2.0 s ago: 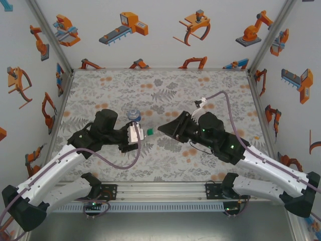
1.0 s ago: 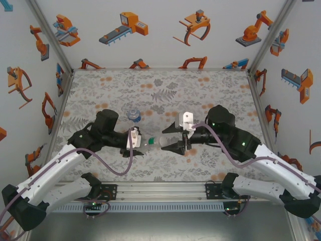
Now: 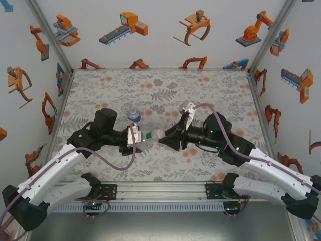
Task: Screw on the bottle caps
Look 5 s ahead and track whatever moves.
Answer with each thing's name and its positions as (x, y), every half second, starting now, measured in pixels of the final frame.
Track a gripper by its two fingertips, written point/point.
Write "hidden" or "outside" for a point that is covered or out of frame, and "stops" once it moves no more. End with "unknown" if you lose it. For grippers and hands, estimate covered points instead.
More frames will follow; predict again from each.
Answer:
clear bottle with green label: (146, 138) (145, 132) (144, 127) (157, 122) (171, 117) (181, 105) (182, 100) (183, 99) stops
robot's left gripper: (147, 137)/(146, 149) (147, 132)/(147, 144) (149, 124)/(151, 136) (148, 118)/(152, 133) (135, 101)/(145, 117) (120, 96)/(132, 105) (116, 95)/(128, 103) stops
robot's right gripper: (160, 131)/(163, 125) (158, 122)/(164, 117) (152, 109)/(160, 105) (151, 105)/(156, 103) (169, 99)/(176, 97) (179, 86)/(186, 84) (178, 82)/(185, 79) (177, 82)/(187, 79) (180, 77)/(190, 73) (166, 96)/(174, 89) (142, 123)/(145, 113)

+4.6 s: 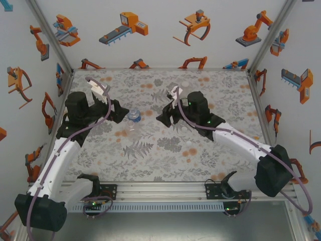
clear unlabeled bottle: (133, 132) (133, 132) (133, 132) (133, 132) (133, 132) (133, 132) (133, 132) (134, 132) (146, 133) (161, 126) (164, 120)
robot's left gripper: (115, 95)/(127, 102) (114, 95)/(126, 102) (114, 94)/(126, 102) (114, 95)/(126, 102) (114, 95)/(126, 102) (114, 95)/(126, 102) (114, 95)/(127, 102) (115, 95)/(127, 102) (121, 96)/(131, 106) (142, 109)/(145, 125) (154, 114)/(156, 132)
robot's right gripper: (156, 110)/(162, 102) (134, 127)/(137, 117) (125, 126)/(126, 116) (122, 124)/(123, 114) (124, 125)/(126, 115) (123, 121)/(125, 109) (124, 129)/(126, 118) (127, 130)/(129, 122) (140, 129)/(143, 119) (156, 122)/(161, 112) (160, 116)/(165, 105)

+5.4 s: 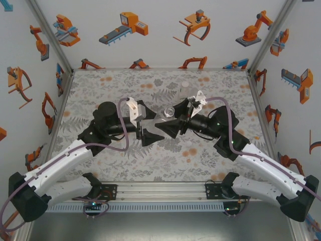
clear unlabeled bottle: (164, 119) (164, 116) (164, 115) (164, 115) (163, 115) (151, 107) (134, 99) (130, 104) (129, 107) stops
robot's left gripper: (161, 114)/(164, 132) (169, 112)/(171, 128) (170, 111)/(172, 127) (170, 111)/(172, 125) (170, 113)/(172, 125) (159, 107)/(162, 118) (140, 100)/(144, 109) (137, 103)/(140, 113) (132, 104)/(137, 113) stops
robot's right gripper: (160, 116)/(164, 105) (162, 111)/(166, 100) (162, 110)/(167, 100) (162, 110)/(167, 100) (161, 111)/(166, 101) (172, 108)/(181, 97) (178, 119)/(188, 114) (185, 127)/(194, 126) (187, 131)/(195, 132) (186, 133)/(193, 133) (185, 135)/(192, 135)

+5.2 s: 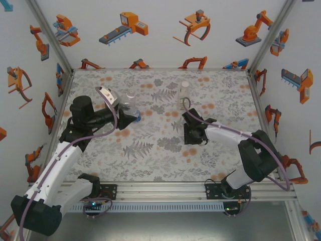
robot's right gripper: (185, 135)/(191, 136) (173, 135)/(179, 134) (167, 142)/(173, 140) (165, 140)/(172, 138) (165, 139)/(172, 138) (165, 140)/(173, 138) stops

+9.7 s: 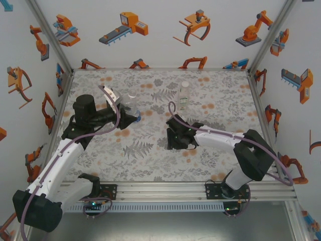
robot's right gripper: (168, 140)/(176, 140) (170, 141)/(173, 141) (173, 139)/(177, 140) (182, 139)/(188, 141) (175, 139)/(182, 137) (175, 140)/(181, 138) (171, 140)/(177, 138) (172, 141)/(177, 139) (169, 141)/(174, 139) stops

